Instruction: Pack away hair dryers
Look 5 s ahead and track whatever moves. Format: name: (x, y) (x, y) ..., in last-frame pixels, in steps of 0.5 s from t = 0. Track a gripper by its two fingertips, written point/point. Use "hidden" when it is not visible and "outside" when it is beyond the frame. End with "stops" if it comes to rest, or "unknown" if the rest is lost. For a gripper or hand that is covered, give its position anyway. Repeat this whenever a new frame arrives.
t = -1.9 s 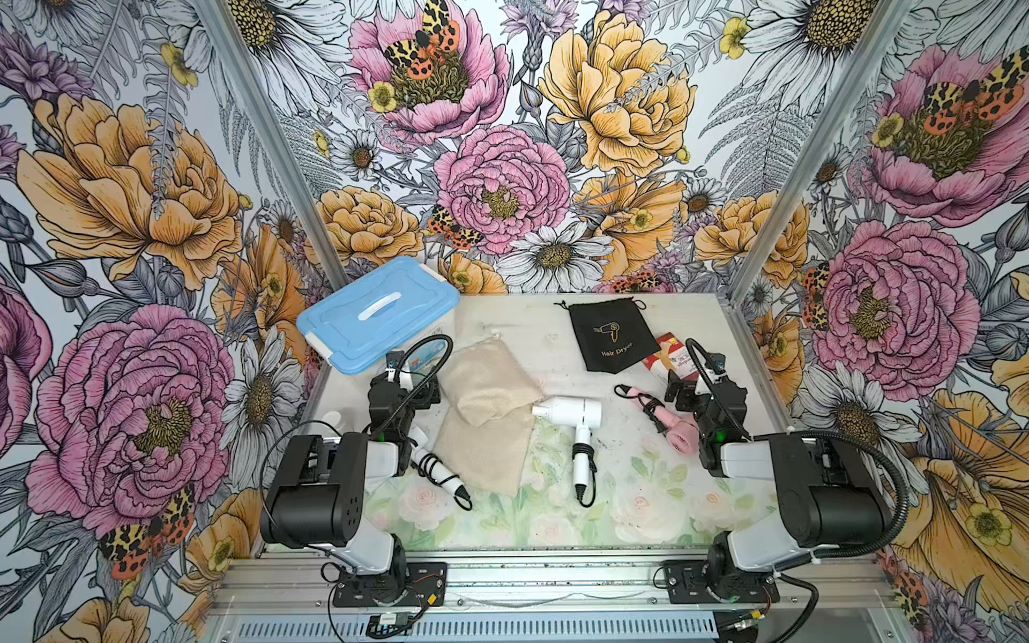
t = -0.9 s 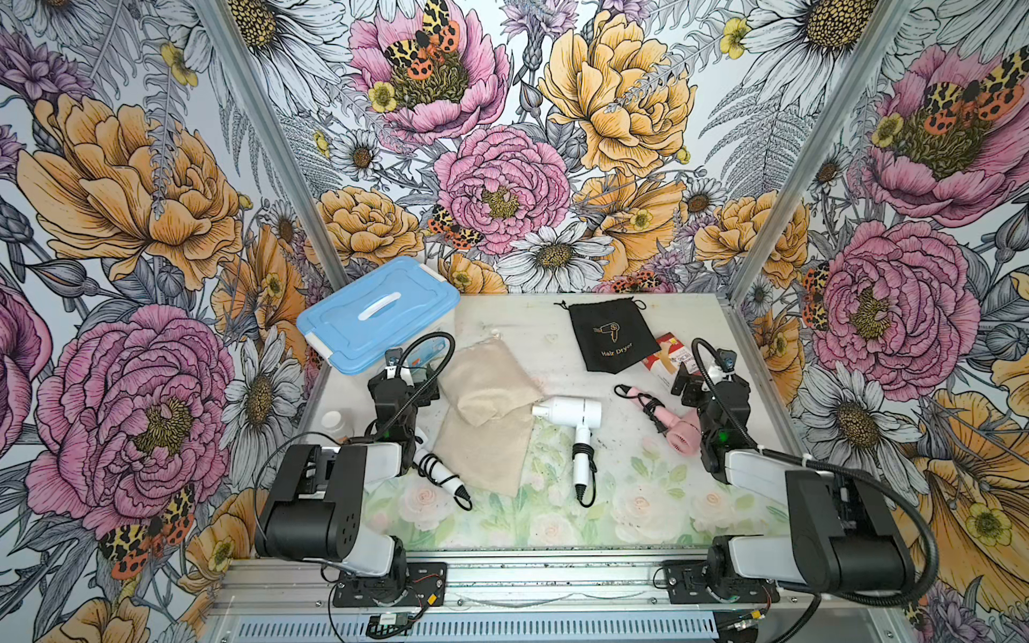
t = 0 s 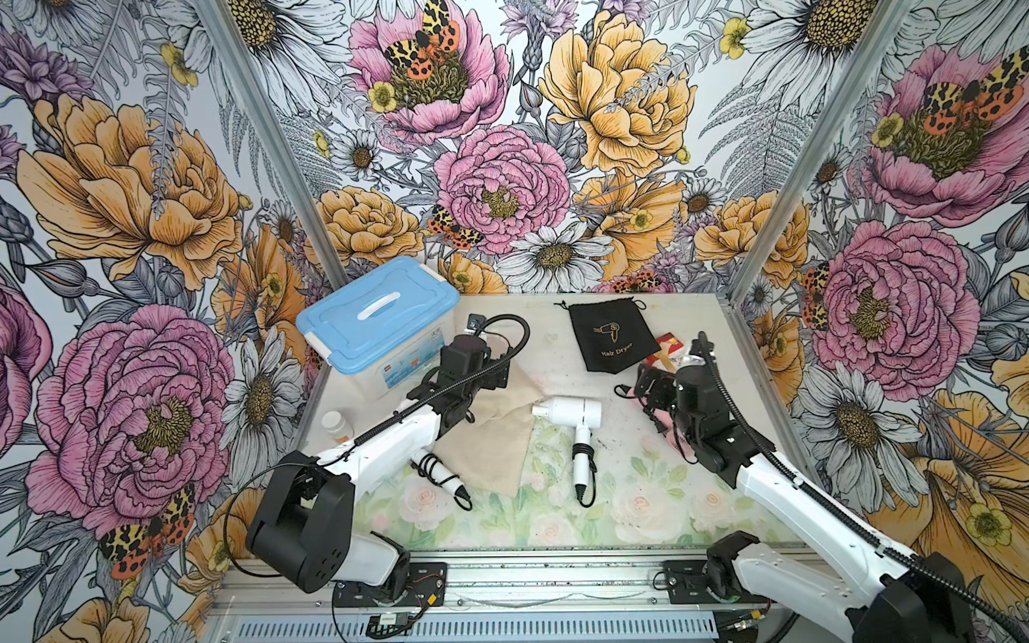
white folding hair dryer: (576, 431) (576, 431) (574, 431) (573, 431) (570, 415) (565, 375) (559, 342) (548, 337) (536, 333) (528, 328) (529, 321)
left gripper: (482, 363)/(506, 373) (503, 342)/(524, 352) (504, 345)/(525, 355) (504, 347)/(525, 357) (509, 346)/(528, 356) (520, 339)/(533, 348) (529, 332)/(537, 341) (530, 327)/(539, 337) (531, 322)/(541, 332) (533, 317)/(542, 326) (535, 309)/(543, 318)
right gripper: (638, 387)/(654, 378) (572, 458)/(590, 458) (572, 456)/(588, 454) (571, 453)/(585, 451) (572, 435)/(584, 431) (575, 393)/(586, 387) (576, 359)/(585, 350) (568, 351)/(577, 342) (560, 344)/(569, 334) (553, 336)/(562, 327) (550, 331)/(560, 321)

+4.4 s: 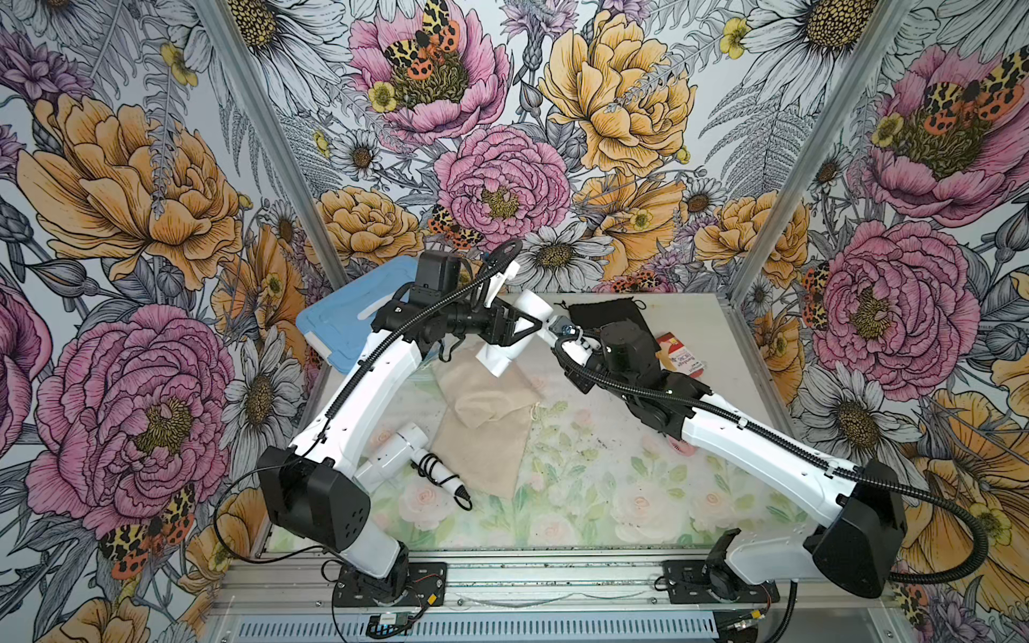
white folding hair dryer: (527, 330) (529, 323) (531, 316) (532, 309) (531, 308) (529, 307) (524, 313) (521, 316) (517, 319) (514, 322) (528, 329)
left gripper: (532, 318)/(542, 328) (534, 311)/(543, 320) (536, 303)/(544, 312) (539, 296)/(545, 304) (539, 299)/(545, 308) (539, 302)/(545, 312) (535, 299)/(541, 307) (532, 295)/(539, 303) (527, 294)/(535, 302) (520, 292)/(528, 300) (533, 300)/(541, 308)
right gripper: (553, 338)/(563, 328) (550, 332)/(560, 322) (548, 326)/(557, 316) (545, 320)/(555, 310) (545, 316)/(554, 306) (545, 312)/(553, 302) (538, 316)/(546, 307) (533, 319)/(541, 310) (528, 320)/(539, 311) (549, 322)/(562, 315) (569, 328)/(581, 322)

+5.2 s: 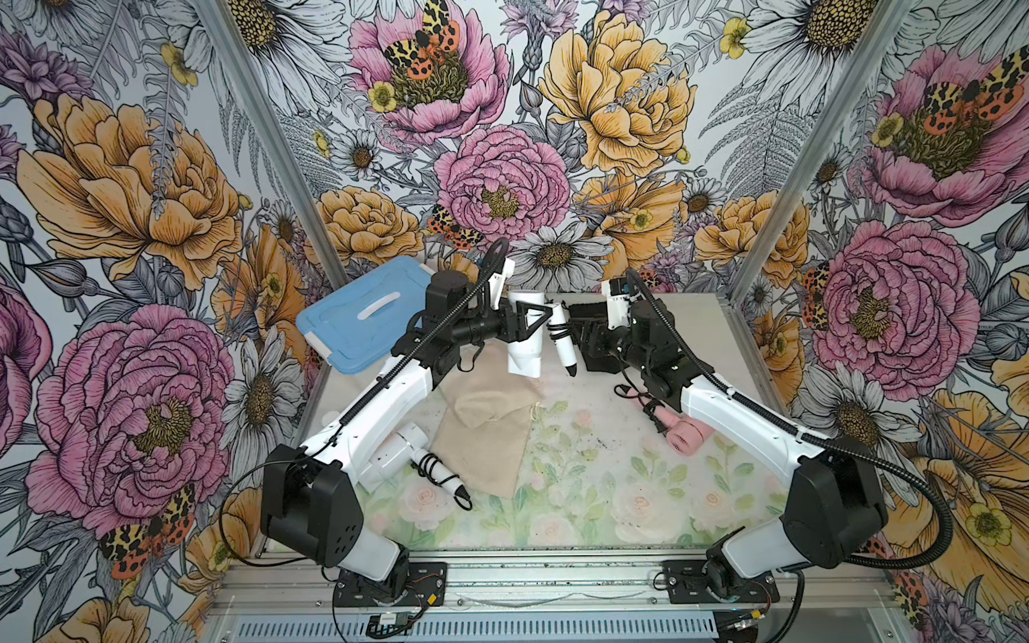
white folding hair dryer: (537, 334) (535, 333) (532, 331) (538, 324) (545, 318) (550, 315) (555, 312) (557, 308) (560, 306) (578, 311) (637, 324)
left gripper: (543, 305)/(551, 313) (543, 303)/(551, 311) (542, 301)/(550, 309) (547, 294)/(555, 302) (552, 287)/(560, 295) (557, 283)/(565, 291) (561, 280)/(569, 288) (565, 277)/(573, 285) (568, 275)/(576, 283) (563, 276)/(572, 285) (540, 291)/(553, 296)
right gripper: (572, 331)/(584, 326) (566, 334)/(574, 326) (559, 336)/(564, 326) (570, 333)/(576, 325) (571, 329)/(579, 320) (571, 323)/(577, 313) (571, 317)/(576, 305) (572, 313)/(576, 302) (573, 311)/(577, 299) (587, 315)/(592, 304) (640, 331)/(645, 320)

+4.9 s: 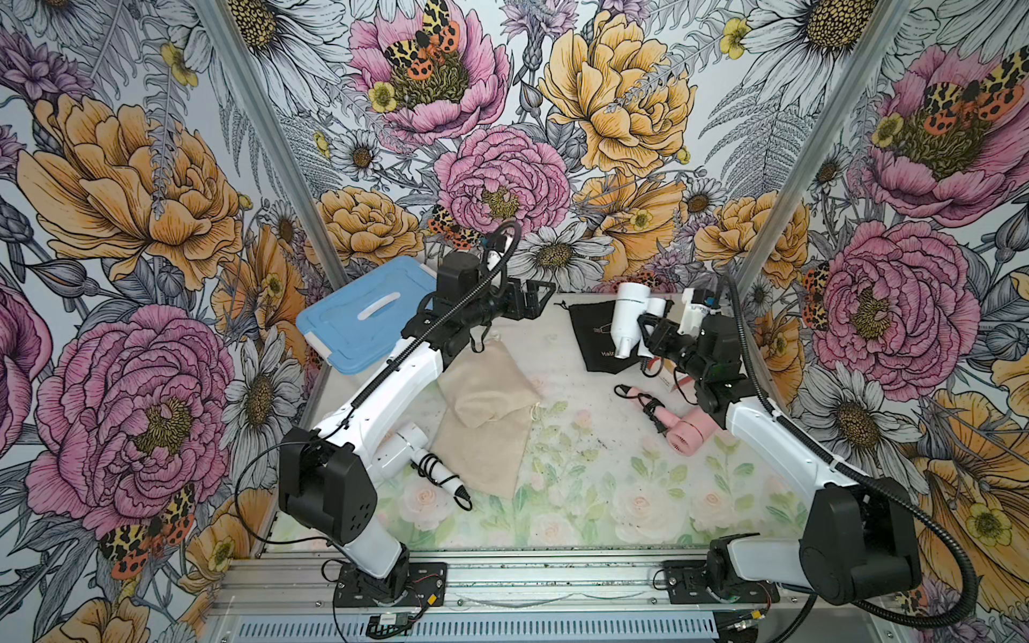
white folding hair dryer: (637, 322) (638, 332) (639, 342) (640, 350) (643, 347) (652, 344) (659, 344) (658, 348) stops
beige drawstring bag: (489, 381) (489, 381) (489, 381) (489, 381) (499, 381) (548, 387) (577, 418) (582, 434) stops
left gripper: (543, 283)/(556, 288) (528, 323)/(541, 328) (514, 362)/(525, 368) (500, 391)/(510, 397) (500, 378)/(507, 381) (535, 370)/(541, 373) (533, 353)/(543, 358) (537, 368)/(550, 374) (546, 390)/(558, 393) stops
right gripper: (640, 330)/(645, 318) (640, 338)/(645, 327) (641, 347)/(646, 336) (642, 353)/(647, 342) (645, 350)/(650, 339) (654, 349)/(659, 338) stops

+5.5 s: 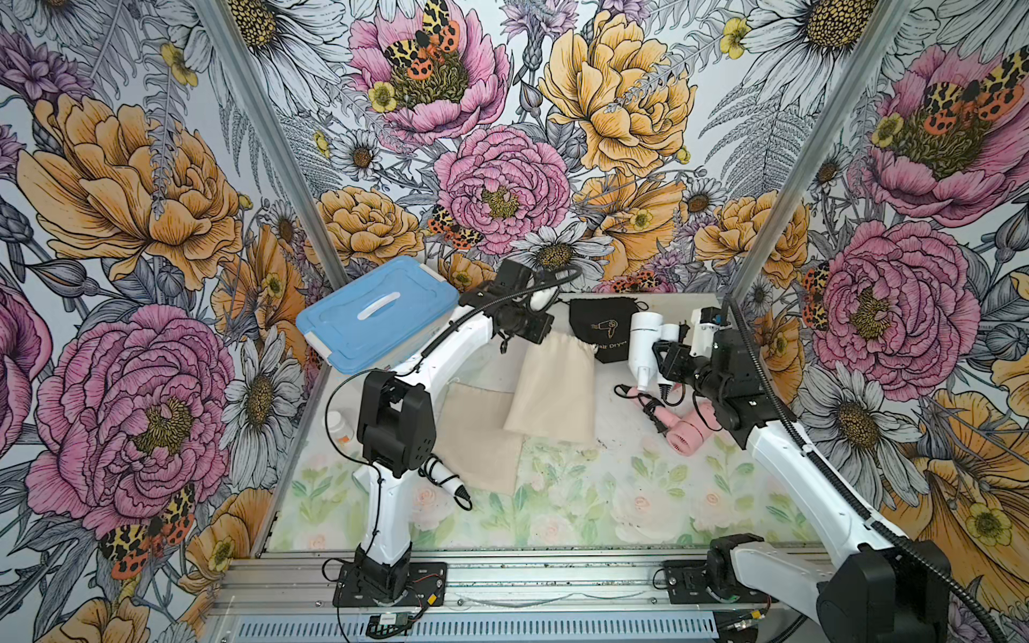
white folding hair dryer: (653, 350) (662, 342) (674, 346) (675, 346) (668, 351) (653, 356) (649, 352) stops
beige drawstring bag: (555, 387) (539, 363) (541, 377) (547, 386) (532, 400) (527, 403) (527, 403) (527, 403) (528, 401) (532, 392) (523, 329)
left gripper: (540, 334)/(545, 336) (563, 352)/(568, 354) (571, 397)/(576, 398) (592, 393)/(611, 382) (526, 374)/(540, 379) (509, 420)/(524, 421) (514, 448)/(528, 440) (513, 447)/(526, 440) (515, 435)/(521, 432) (517, 403)/(522, 400) (509, 334)/(514, 332)
right gripper: (654, 355)/(659, 344) (664, 349)/(669, 338) (674, 352)/(679, 341) (675, 352)/(680, 341) (669, 356)/(674, 345) (654, 359)/(659, 348) (651, 357)/(656, 346) stops

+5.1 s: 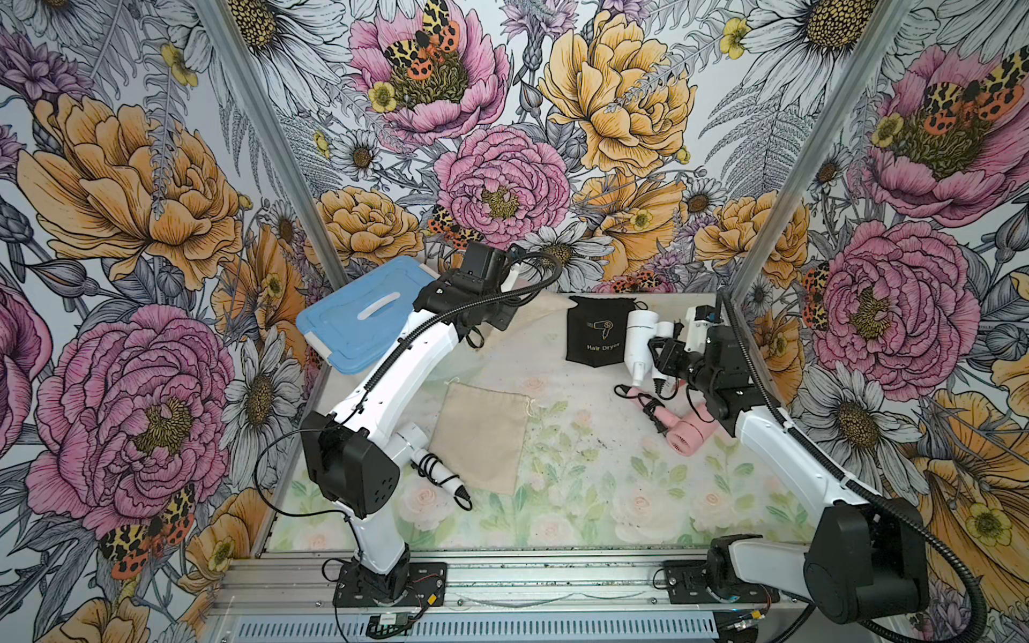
white folding hair dryer: (646, 349) (648, 354) (648, 360) (648, 360) (651, 357) (651, 356) (651, 355) (651, 357) (650, 357) (624, 375) (583, 406)
beige drawstring bag: (521, 313) (527, 378) (535, 379) (535, 379) (535, 379) (535, 379) (535, 379) (535, 375) (535, 369) (530, 364) (525, 362)
left gripper: (506, 318)/(511, 317) (537, 386)/(547, 381) (540, 394)/(553, 384) (537, 418)/(551, 409) (539, 419)/(551, 412) (539, 418)/(547, 412) (539, 416)/(543, 413) (537, 410)/(542, 406) (541, 392)/(546, 388) (542, 372)/(547, 369) (541, 367)/(545, 364)
right gripper: (650, 352)/(654, 341) (650, 357)/(654, 346) (651, 365)/(656, 354) (651, 365)/(656, 353) (654, 362)/(659, 350) (654, 361)/(658, 350) (653, 360)/(658, 349) (653, 361)/(658, 350) (653, 362)/(658, 350) (628, 380)/(633, 368) (587, 410)/(592, 399)

